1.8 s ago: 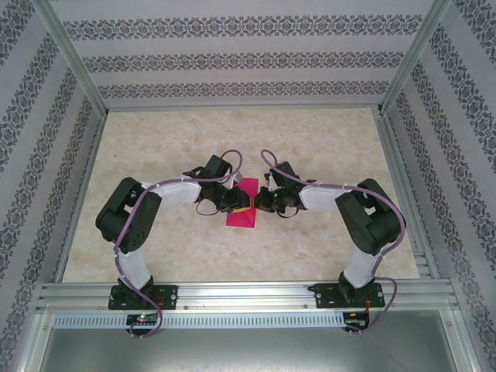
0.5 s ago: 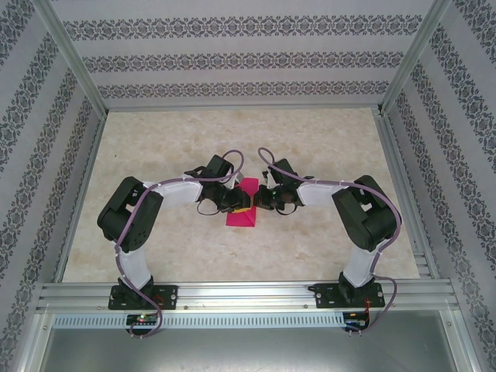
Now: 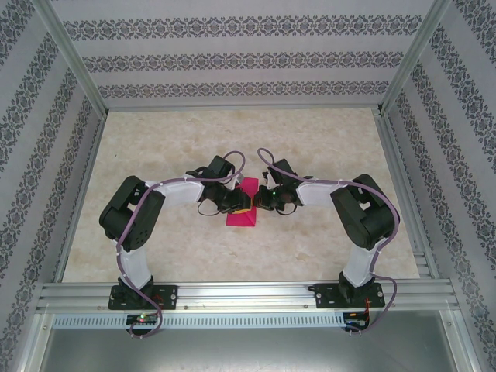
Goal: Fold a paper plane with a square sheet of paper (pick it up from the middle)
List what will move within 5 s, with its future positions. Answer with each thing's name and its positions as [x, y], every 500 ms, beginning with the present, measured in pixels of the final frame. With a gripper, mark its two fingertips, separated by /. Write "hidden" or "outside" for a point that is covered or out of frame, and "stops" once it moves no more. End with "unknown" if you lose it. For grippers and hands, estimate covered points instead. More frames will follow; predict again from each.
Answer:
robot's left gripper: [246, 210]/[250, 209] [244, 212]/[247, 210] [246, 209]/[250, 208] [245, 211]/[248, 210] [244, 212]/[248, 211] [243, 214]/[246, 213] [243, 214]/[245, 213] [243, 214]/[245, 213] [243, 210]/[245, 209] [242, 210]/[245, 209] [236, 204]/[243, 201]

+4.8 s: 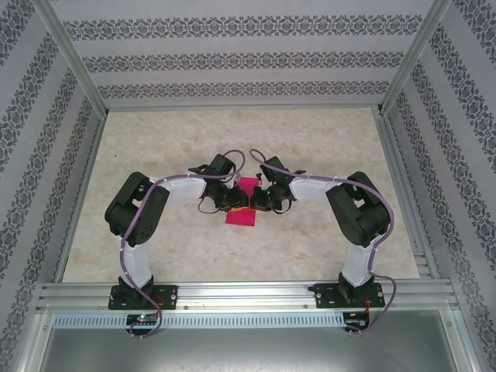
robot's right gripper: [253, 209]/[253, 209] [253, 209]/[253, 209] [253, 209]/[253, 209] [252, 208]/[253, 208] [250, 208]/[250, 209] [243, 218]/[244, 218] [245, 219]/[246, 219] [247, 222]/[248, 222] [248, 224]/[249, 224] [253, 224]/[254, 224] [247, 218]/[248, 218]

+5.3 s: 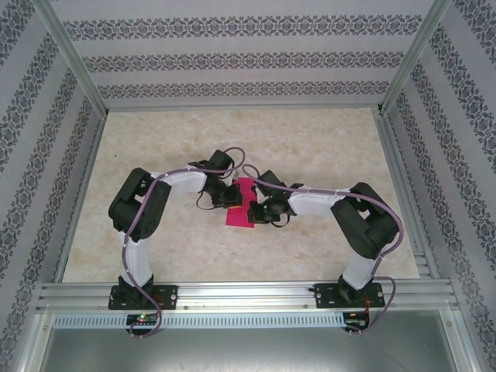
red paper sheet: [243, 202] [243, 202] [243, 202] [243, 202] [243, 202] [243, 202] [243, 202] [244, 202] [244, 201] [238, 184] [227, 160]
robot's left gripper: [239, 207]/[240, 206] [244, 214]/[245, 213] [242, 212]/[243, 212] [231, 201]/[232, 201] [219, 190]/[226, 188] [220, 203]/[229, 197] [228, 205]/[237, 199] [233, 209]/[241, 203] [241, 206]/[247, 203] [243, 203]/[244, 203] [222, 168]/[224, 168]
robot's right gripper: [250, 221]/[250, 221] [250, 221]/[250, 221] [250, 222]/[250, 222] [250, 222]/[250, 222] [246, 208]/[255, 208] [248, 199]/[260, 200] [246, 199]/[250, 199] [254, 202]/[255, 203] [255, 200]/[258, 201] [263, 186]/[277, 192] [282, 174]/[304, 183]

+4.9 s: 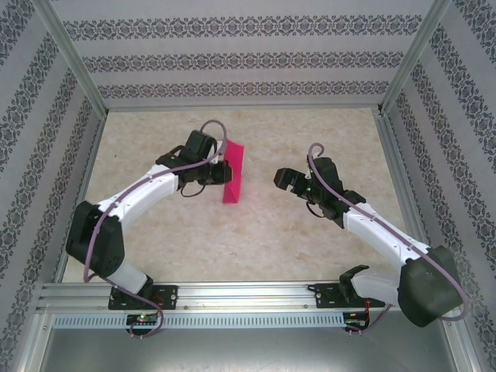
red paper sheet: [233, 171] [208, 160] [221, 170] [233, 179] [243, 188] [249, 193] [249, 193] [248, 199] [255, 202] stops
robot's left gripper: [229, 178]/[230, 178] [208, 168]/[210, 168] [227, 180]/[228, 181] [233, 190]/[238, 194] [244, 192]/[256, 198] [212, 179]/[227, 176] [194, 197]/[208, 190] [193, 196]/[207, 189] [196, 196]/[209, 189] [230, 198]/[236, 195] [247, 199]/[250, 197]
robot's right gripper: [278, 176]/[300, 185] [290, 177]/[312, 187] [299, 182]/[321, 194] [308, 184]/[330, 197] [307, 186]/[329, 200] [284, 184]/[302, 193] [229, 184]/[239, 186] [226, 202]/[236, 203] [239, 217]/[249, 214] [258, 200]/[273, 201] [260, 212]/[272, 219]

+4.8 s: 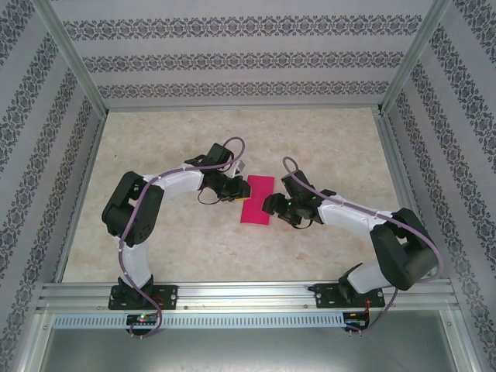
robot's left gripper: [246, 198]/[250, 197] [247, 198]/[250, 197] [247, 198]/[250, 197] [243, 192]/[246, 192] [249, 204]/[252, 203] [247, 206]/[250, 206] [246, 203]/[248, 202] [241, 202]/[243, 202] [240, 202]/[243, 202] [235, 197]/[237, 197] [236, 198]/[238, 197]
robot's right gripper: [265, 209]/[278, 216] [253, 212]/[263, 220] [262, 210]/[262, 210] [253, 208]/[253, 209] [261, 214]/[262, 215] [264, 219]/[267, 221] [266, 219]/[266, 219] [261, 214]/[261, 214] [249, 208]/[250, 208] stops

